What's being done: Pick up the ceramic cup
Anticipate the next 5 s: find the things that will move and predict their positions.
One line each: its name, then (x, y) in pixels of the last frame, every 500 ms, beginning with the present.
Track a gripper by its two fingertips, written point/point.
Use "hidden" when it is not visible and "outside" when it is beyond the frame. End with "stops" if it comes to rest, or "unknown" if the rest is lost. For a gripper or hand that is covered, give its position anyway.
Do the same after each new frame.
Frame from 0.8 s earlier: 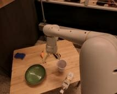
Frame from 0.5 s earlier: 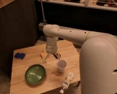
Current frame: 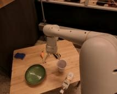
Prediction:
robot's right gripper: (44, 63)/(57, 60) (44, 63)/(57, 60) (44, 63)/(57, 60) (45, 63)/(59, 58) (46, 63)/(59, 58) (45, 63)/(58, 58) (46, 64)/(59, 60) (48, 67)/(60, 62) (49, 68)/(62, 64) (49, 69)/(61, 65) (49, 70)/(61, 66)

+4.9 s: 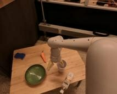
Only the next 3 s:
pale lavender cup: (62, 66) (62, 66) (62, 66) (62, 67) (60, 68) (58, 64) (55, 58)
robot's right gripper: (49, 70)/(61, 66) (49, 71)/(61, 67) (51, 71)/(60, 68) (51, 71)/(60, 69) (53, 71)/(57, 69) (55, 67)/(56, 67) (52, 59)/(53, 59)

